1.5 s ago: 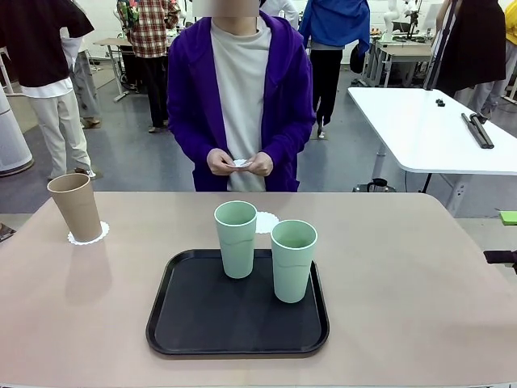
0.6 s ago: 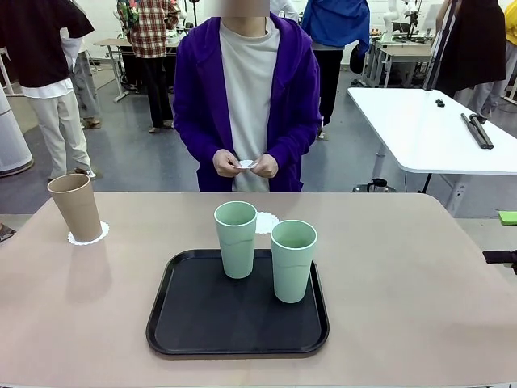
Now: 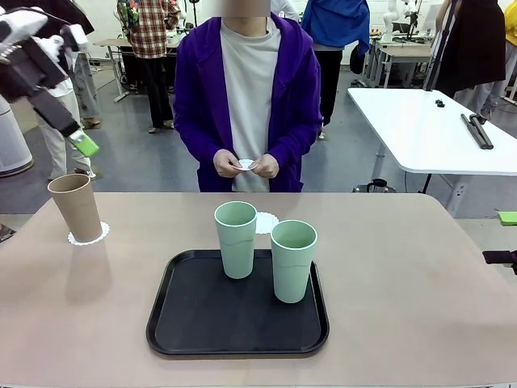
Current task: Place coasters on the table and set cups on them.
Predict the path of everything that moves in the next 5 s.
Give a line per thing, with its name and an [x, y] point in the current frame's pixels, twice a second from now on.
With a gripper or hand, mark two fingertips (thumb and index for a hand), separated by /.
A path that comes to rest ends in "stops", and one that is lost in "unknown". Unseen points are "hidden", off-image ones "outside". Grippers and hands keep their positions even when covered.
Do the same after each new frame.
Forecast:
robot's left gripper: [96, 155]/[93, 149] [139, 205]/[137, 185] [148, 228]/[146, 207] [148, 226]/[146, 205] [167, 195]/[159, 184] [185, 210]/[188, 189] [193, 220]/[199, 199] [193, 221]/[199, 200] [196, 236]/[204, 215] [202, 246]/[209, 225] [211, 257]/[218, 236]

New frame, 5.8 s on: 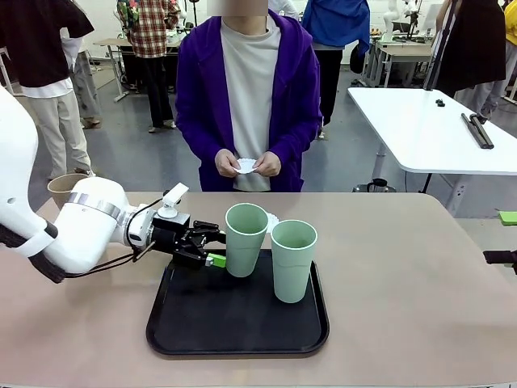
light green plastic cup: [244, 238] [243, 238] [243, 238] [246, 238] [250, 238] [246, 214] [242, 182] [239, 158] [242, 163] [251, 170] [260, 176]
robot's left gripper: [225, 264]/[233, 242] [228, 262]/[235, 241] [231, 261]/[239, 239] [243, 264]/[251, 241] [258, 258]/[259, 254] [250, 261]/[257, 242] [244, 200]/[249, 184] [243, 188]/[247, 171] [250, 192]/[253, 177] [270, 204]/[271, 190] [266, 200]/[267, 185]

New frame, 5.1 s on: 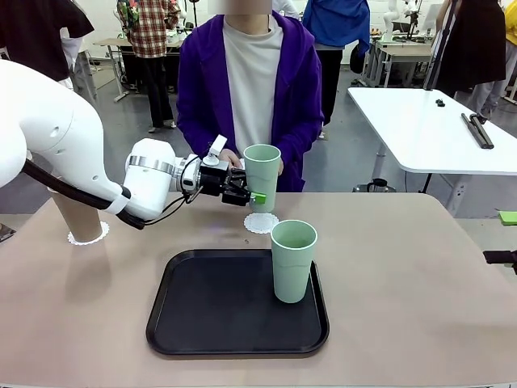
light green plastic cup: [262, 177] [262, 183] [263, 189] [264, 192] stops
robot's left gripper: [265, 200]/[267, 185] [265, 200]/[267, 186] [266, 211]/[268, 196] [264, 218]/[266, 202] [265, 217]/[267, 202] [265, 218]/[267, 202] [262, 222]/[265, 203] [256, 220]/[259, 201] [245, 218]/[249, 200] [211, 202]/[215, 185] [181, 178]/[181, 162]

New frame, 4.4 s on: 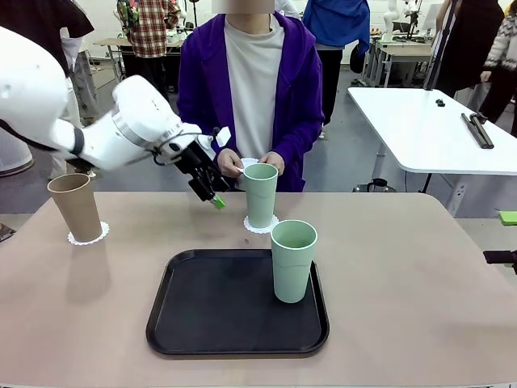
robot's left gripper: [220, 207]/[225, 190] [181, 182]/[182, 166] [184, 175]/[182, 158] [183, 176]/[181, 159] [179, 172]/[171, 156] [123, 206]/[101, 186] [104, 214]/[76, 198] [106, 212]/[77, 197] [65, 187]/[43, 202] outside outside

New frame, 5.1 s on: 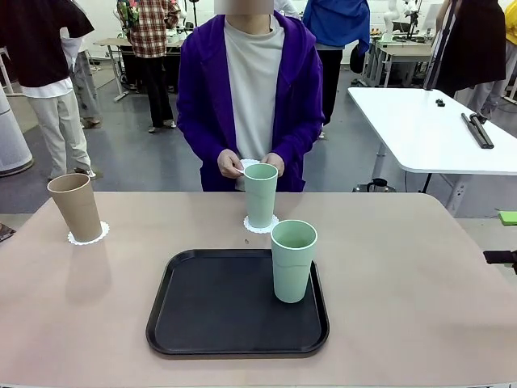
white scalloped paper coaster: [250, 167] [253, 167] [289, 170] [377, 214] [405, 225] stops
hand on the left: [243, 169]/[242, 175] [244, 168]/[244, 173] [247, 167]/[245, 174] [249, 167]/[245, 174] [248, 168]/[245, 174] [243, 169]/[243, 175] [241, 164]/[245, 173] [242, 165]/[246, 174] [244, 166]/[247, 174] [248, 167]/[251, 177] [252, 171]/[255, 180]
hand on the right: [260, 167]/[262, 172] [265, 164]/[266, 171] [302, 166]/[300, 173] [379, 205]/[385, 203] [385, 207]/[393, 206] [296, 172]/[301, 181] [227, 166]/[221, 180] [228, 166]/[222, 181] [229, 166]/[223, 182] [235, 167]/[230, 185] [239, 170]/[235, 190]
robot's right gripper: [487, 256]/[502, 218] [487, 256]/[502, 218] [487, 256]/[502, 218] [487, 256]/[502, 218] [487, 256]/[502, 218] [487, 256]/[502, 218] [487, 256]/[502, 218] [487, 256]/[502, 218] [477, 236]/[483, 202] [452, 177]/[440, 170] [408, 193]/[402, 209]

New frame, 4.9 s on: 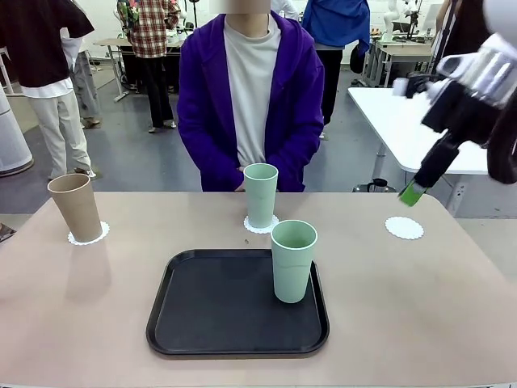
robot's right gripper: [417, 187]/[410, 199] [383, 206]/[378, 230] [387, 202]/[382, 226] [361, 206]/[367, 228] [341, 212]/[347, 239] [328, 240]/[337, 265] [329, 240]/[338, 266] [323, 244]/[335, 269] [318, 248]/[329, 271] [309, 256]/[320, 280] [302, 257]/[314, 282]

